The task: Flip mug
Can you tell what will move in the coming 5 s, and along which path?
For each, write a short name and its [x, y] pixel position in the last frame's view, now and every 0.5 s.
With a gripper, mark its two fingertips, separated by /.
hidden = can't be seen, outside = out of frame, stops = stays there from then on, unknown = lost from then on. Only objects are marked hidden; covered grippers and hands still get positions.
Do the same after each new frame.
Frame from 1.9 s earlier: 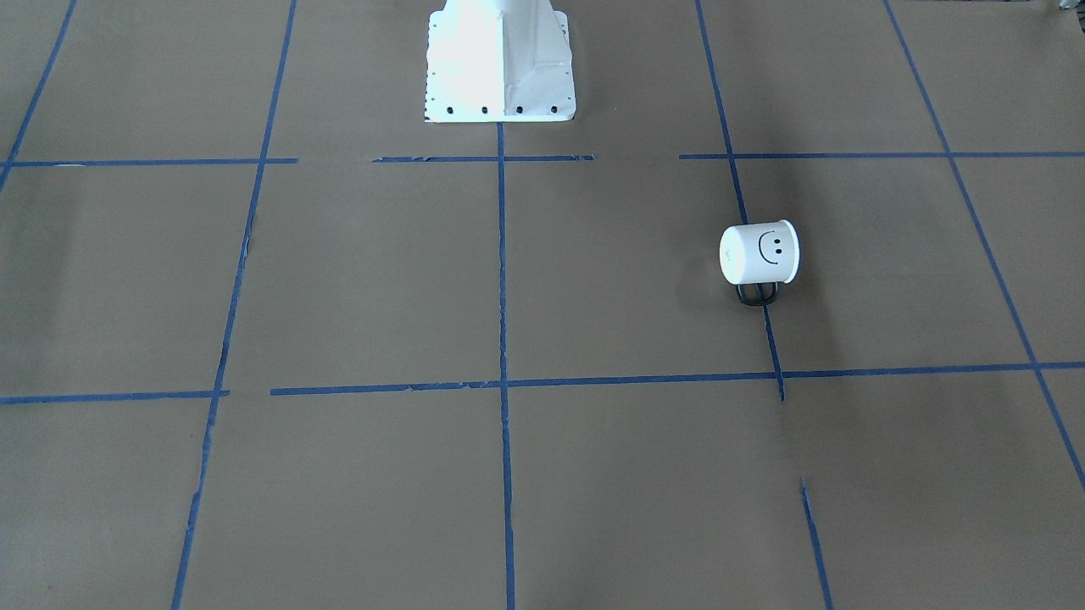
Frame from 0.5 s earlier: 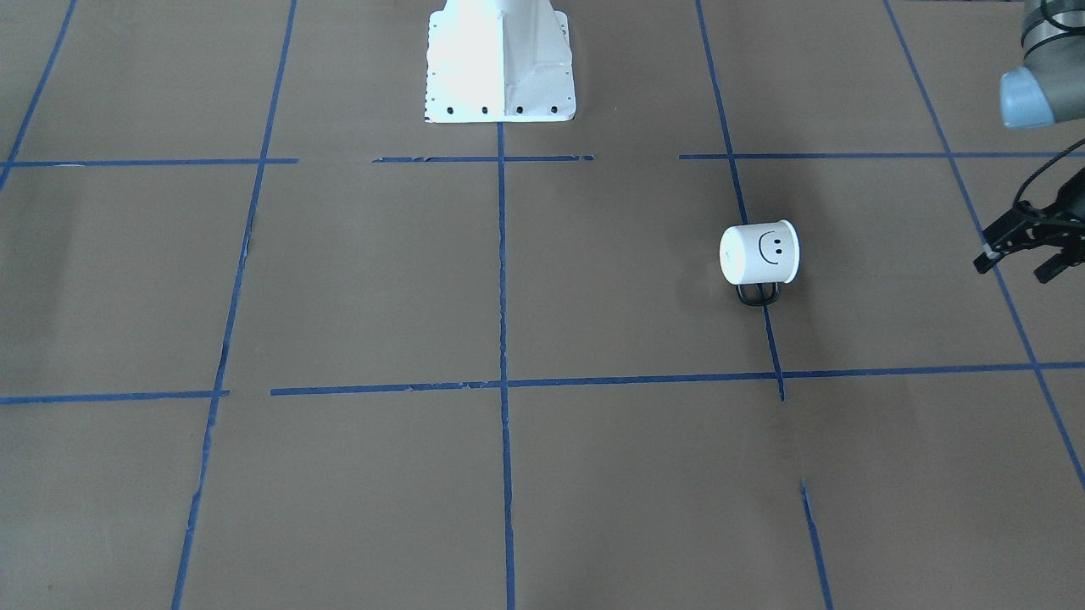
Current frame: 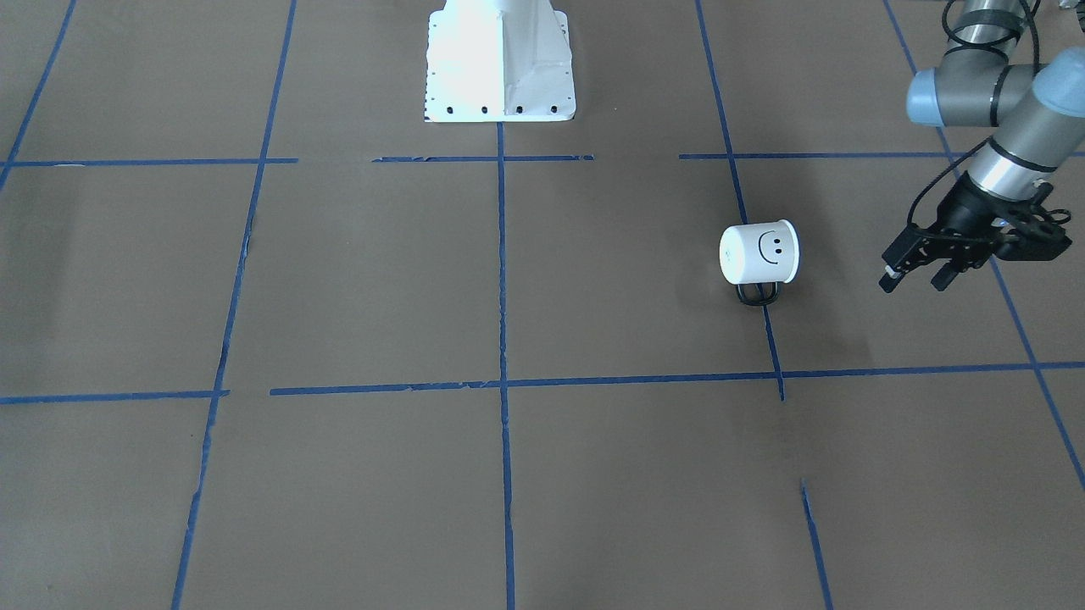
white smiley mug with black handle: [759, 256] [759, 256] [759, 256] [756, 256] [746, 255] [735, 254] [708, 252] [668, 248] [622, 262] [583, 273] [557, 274]
robot's left gripper: [919, 286]/[872, 288] [833, 263]/[795, 258] [815, 252]/[792, 233] [789, 254]/[773, 227] [768, 252]/[758, 234] [726, 244]/[725, 241] [686, 237]/[685, 236] [652, 237]/[651, 236] [605, 260]/[603, 260] [543, 282]/[540, 282] [501, 289]/[498, 289]

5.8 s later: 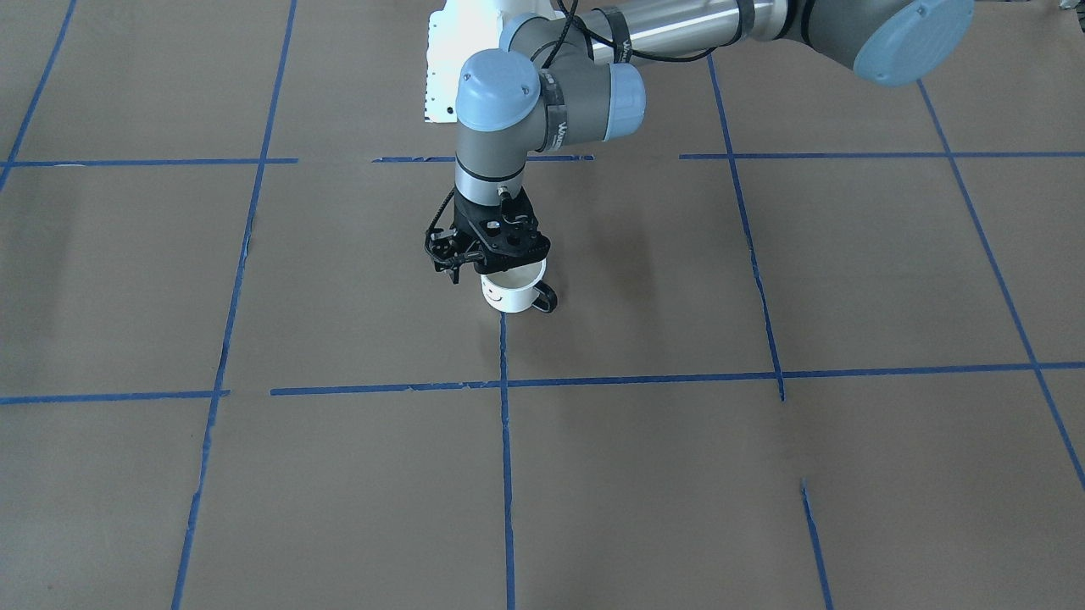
robot's left gripper: [501, 271]/[461, 281] [581, 261]/[516, 267] [850, 292]/[778, 284] outside/[1070, 248] outside outside stops

